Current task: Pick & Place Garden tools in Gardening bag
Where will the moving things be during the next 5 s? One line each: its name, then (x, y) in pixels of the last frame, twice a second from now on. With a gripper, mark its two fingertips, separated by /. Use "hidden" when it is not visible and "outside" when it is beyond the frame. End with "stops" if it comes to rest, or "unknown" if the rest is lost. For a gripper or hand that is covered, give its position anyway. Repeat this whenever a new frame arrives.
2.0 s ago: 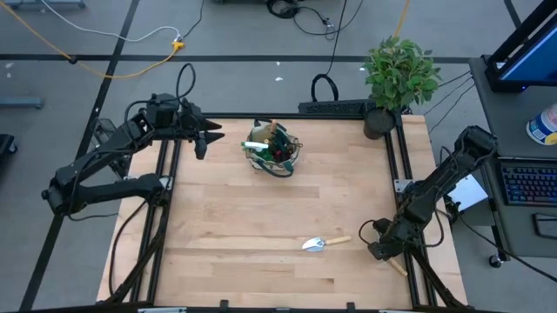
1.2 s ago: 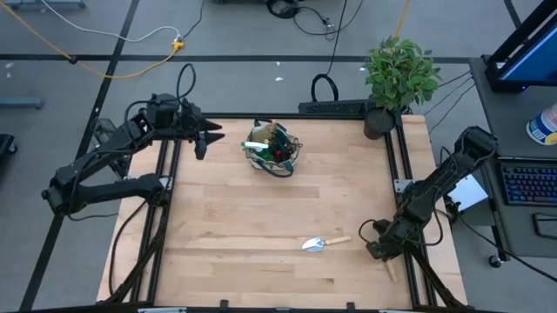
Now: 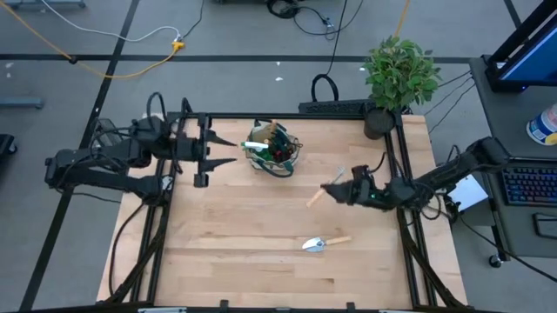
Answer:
hand rake with wooden handle: (326, 186) (312, 170) (302, 168) (299, 166) (299, 166) (298, 166) (290, 172) (285, 174) stops
robot's left gripper: (238, 145)/(237, 158) (268, 169)/(268, 179) (281, 177)/(282, 186) (285, 178)/(286, 186) (291, 184)/(292, 192) (290, 188)/(291, 196) (290, 185)/(291, 193) (290, 188)/(291, 194) (290, 192)/(290, 195) (289, 188)/(290, 191) (283, 182)/(284, 185)
robot's right gripper: (322, 186)/(321, 187) (307, 169)/(305, 171) (299, 166)/(297, 168) (297, 164)/(295, 166) (294, 165)/(293, 166) (295, 164)/(293, 166) (290, 167)/(288, 169) (280, 174)/(278, 176) stops

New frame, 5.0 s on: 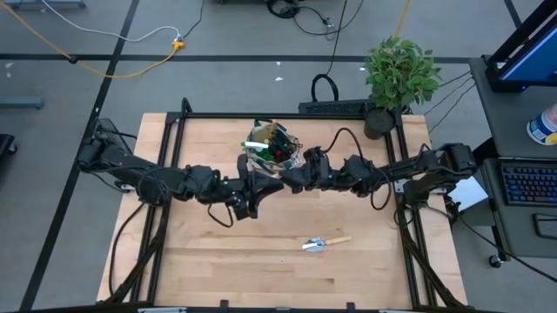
hand rake with wooden handle: (281, 175) (279, 173) (275, 156) (270, 136) (261, 132) (255, 136) hidden hidden hidden hidden hidden
robot's left gripper: (283, 182)/(284, 185) (281, 180)/(281, 183) (278, 162)/(279, 165) (276, 139)/(277, 142) (270, 124)/(271, 127) (267, 122)/(268, 125) (272, 129)/(273, 132) (273, 132)/(274, 134) stops
robot's right gripper: (280, 172)/(276, 175) (280, 170)/(277, 173) (280, 169)/(277, 172) (282, 185)/(278, 187) (284, 199)/(280, 200) (285, 195)/(281, 195) stops

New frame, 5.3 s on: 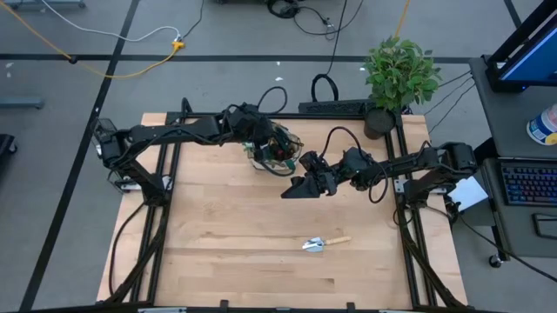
robot's left gripper: (273, 133)/(274, 136) (272, 131)/(274, 137) (270, 125)/(273, 139) (267, 125)/(271, 139) (266, 114)/(271, 128) (250, 110)/(256, 125) (233, 118)/(239, 133) (236, 127)/(240, 141) stops
robot's right gripper: (287, 195)/(282, 195) (287, 195)/(282, 196) (287, 195)/(282, 196) (287, 195)/(282, 196) (287, 196)/(282, 196) (290, 204)/(284, 203) (291, 217)/(285, 212) (296, 241)/(293, 234) (320, 249)/(318, 241) (334, 244)/(335, 237) (336, 254)/(343, 252)

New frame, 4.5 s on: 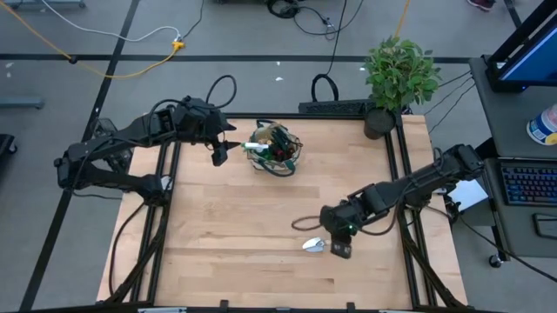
trowel with wooden handle: (325, 243) (325, 243) (325, 243) (325, 243) (325, 243) (325, 243) (325, 240) (324, 232) (318, 219) (306, 201) (293, 184)
robot's left gripper: (236, 129)/(240, 143) (236, 129)/(240, 143) (236, 128)/(240, 144) (236, 129)/(240, 144) (236, 129)/(240, 144) (236, 129)/(240, 143) (236, 129)/(240, 143) (236, 129)/(241, 143) (245, 137)/(247, 150) (248, 146)/(248, 160) (259, 152)/(258, 166)
robot's right gripper: (334, 244)/(335, 237) (336, 254)/(343, 252) (333, 248)/(339, 244) (345, 242)/(347, 235) (345, 241)/(345, 234) (344, 242)/(343, 235) (349, 241)/(348, 234) (350, 237)/(349, 234) (341, 218)/(341, 215) (331, 205)/(330, 202) (315, 170)/(314, 167)

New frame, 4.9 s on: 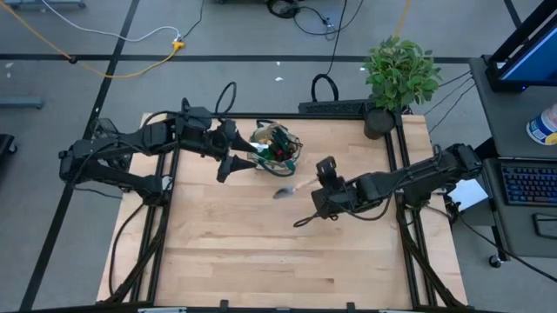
trowel with wooden handle: (296, 187) (283, 175) (277, 174) (274, 181) (272, 184) (272, 184) (270, 176) (274, 162) (281, 143) (288, 138) (295, 137)
robot's left gripper: (257, 150)/(256, 164) (271, 158)/(270, 168) (280, 159)/(279, 169) (288, 165)/(288, 174) (289, 169)/(289, 177) (294, 176)/(294, 179) (293, 172)/(293, 174) (293, 152)/(294, 154) (299, 128)/(300, 131) (307, 124)/(308, 128) (312, 120)/(312, 123)
robot's right gripper: (319, 178)/(318, 175) (301, 154)/(300, 153) (298, 155)/(296, 154) (292, 161)/(290, 161) (289, 164)/(287, 163) (289, 163)/(287, 162) (293, 162)/(289, 157) (305, 154)/(305, 148) (317, 152)/(321, 145) (319, 168)/(325, 158) (325, 181)/(329, 171)

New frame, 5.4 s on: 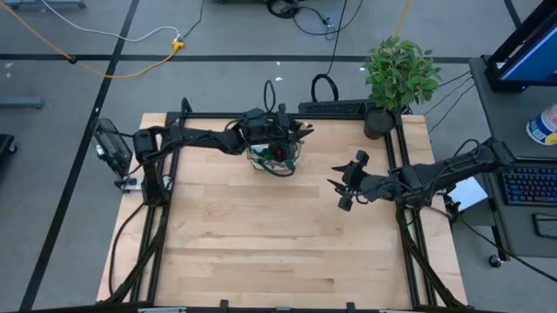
robot's left gripper: (312, 126)/(313, 129) (313, 131)/(314, 134) (312, 130)/(314, 138) (311, 132)/(312, 135) (312, 123)/(313, 126) (312, 125)/(312, 128) (316, 134)/(315, 138) (317, 138)/(316, 142) (312, 126)/(310, 136) (285, 109)/(283, 122) (274, 109)/(272, 125)
robot's right gripper: (328, 179)/(332, 169) (327, 178)/(331, 168) (327, 178)/(331, 168) (327, 176)/(331, 166) (323, 164)/(328, 154) (323, 133)/(331, 123) (314, 135)/(321, 123) (310, 132)/(313, 128) (312, 128)/(314, 126) (303, 125)/(305, 123) (286, 129)/(287, 126)

